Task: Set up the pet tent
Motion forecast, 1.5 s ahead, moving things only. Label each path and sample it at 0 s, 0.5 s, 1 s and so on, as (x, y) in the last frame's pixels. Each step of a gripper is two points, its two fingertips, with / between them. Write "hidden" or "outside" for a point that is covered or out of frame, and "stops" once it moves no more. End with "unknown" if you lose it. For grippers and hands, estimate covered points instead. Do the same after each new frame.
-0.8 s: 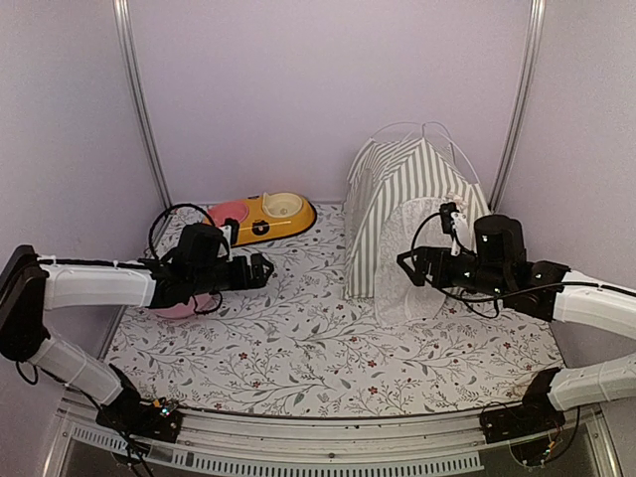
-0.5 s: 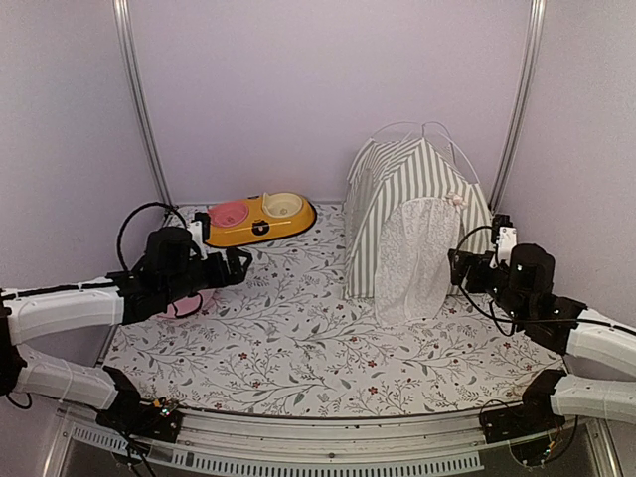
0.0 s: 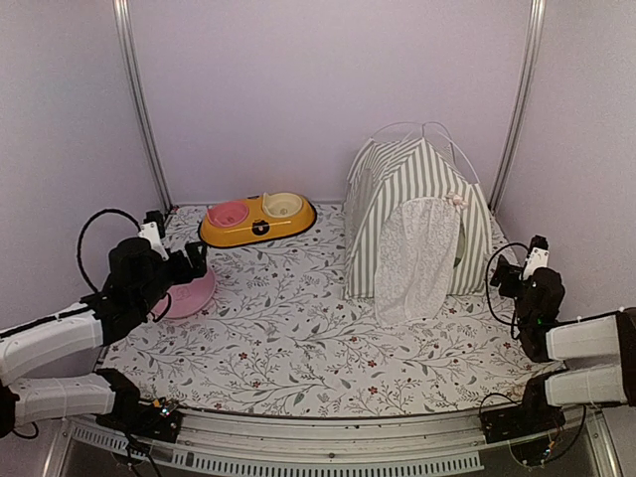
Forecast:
robot's left gripper: (170, 251)/(204, 244) (148, 255)/(186, 253) (133, 268)/(170, 264) (138, 261)/(175, 261)
robot's right gripper: (500, 256)/(535, 264) (489, 246)/(523, 249) stops

